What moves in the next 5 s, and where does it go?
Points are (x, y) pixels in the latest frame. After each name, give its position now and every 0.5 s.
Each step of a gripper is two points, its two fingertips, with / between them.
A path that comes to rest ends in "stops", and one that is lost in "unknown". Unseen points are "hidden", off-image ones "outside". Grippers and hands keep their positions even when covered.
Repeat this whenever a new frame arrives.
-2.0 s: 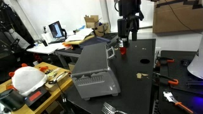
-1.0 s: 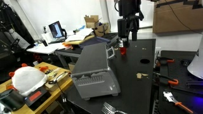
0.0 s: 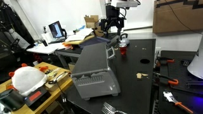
gripper: (118, 36)/(107, 38) (118, 34)/(107, 36) (123, 33)/(112, 34) (127, 34)/(117, 35) (131, 35)/(121, 36) (130, 37)/(121, 36) (132, 38)/(124, 37) (133, 39)/(125, 38) (131, 40)/(124, 39) stops

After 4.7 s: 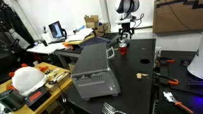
gripper: (130, 39)/(122, 39) (130, 40)/(123, 40) (132, 43)/(125, 42) (131, 45)/(125, 44) (130, 46)/(126, 45) (131, 48)/(125, 47) (130, 48)/(125, 47) (131, 49)/(125, 48) (131, 50)/(126, 49) (131, 50)/(126, 50) (132, 51)/(127, 51)

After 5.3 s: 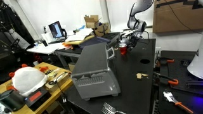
red plastic cup: (123, 49) (122, 49) (122, 49) (122, 49) (122, 49) (123, 49) (123, 49) (122, 50) (121, 49) (124, 47) (127, 43)
green and white wrapped candies: (123, 45) (122, 46) (122, 46) (122, 46) (122, 46) (122, 46) (123, 46) (121, 47) (119, 48) (122, 46) (125, 43)
gripper: (130, 51)/(125, 51) (127, 50)/(122, 51) (126, 51)/(121, 51) (126, 52)/(121, 52) (128, 52)/(122, 52) (128, 51)/(122, 52) (128, 52)/(121, 53) (126, 53)/(121, 54) (125, 54)/(122, 54) (128, 51)/(126, 51) (132, 46)/(130, 46)

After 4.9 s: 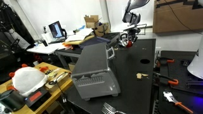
red plastic cup: (127, 43) (128, 43) (128, 44) (126, 43) (126, 42) (126, 42) (127, 39) (128, 40) (132, 44) (130, 42) (127, 42)
green and white wrapped candies: (125, 42) (126, 43) (126, 46) (125, 50) (125, 53) (125, 54) stops
gripper: (132, 46)/(129, 46) (133, 45)/(130, 45) (132, 45)/(130, 45) (131, 43)/(128, 43) (129, 41)/(127, 41) (130, 40)/(128, 39) (130, 37)/(128, 37) (131, 36)/(129, 36) (136, 42)/(133, 42) (136, 41)/(133, 41) (132, 44)/(130, 44)

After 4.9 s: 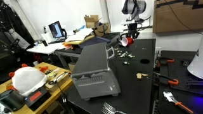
red plastic cup: (127, 41) (125, 42) (124, 42) (123, 42) (123, 43) (123, 43) (123, 44) (123, 45) (123, 47) (124, 48) (124, 49)
gripper: (133, 43)/(130, 43) (128, 46)/(126, 46) (126, 46)/(125, 46) (126, 45)/(125, 45) (127, 46)/(125, 46) (127, 48)/(126, 48) (127, 48)/(125, 48) (126, 50)/(124, 50) (126, 49)/(124, 49) (128, 47)/(123, 47) (128, 46)/(123, 45)

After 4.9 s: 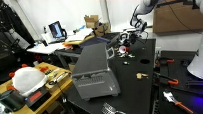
gripper: (128, 47)/(123, 46) (128, 44)/(122, 43) (130, 42)/(122, 41) (132, 41)/(124, 41) (134, 43)/(125, 43) (133, 43)/(124, 45) (132, 43)/(123, 45) (132, 43)/(123, 46) (132, 43)/(124, 46) (130, 43)/(123, 47) (131, 44)/(123, 48)

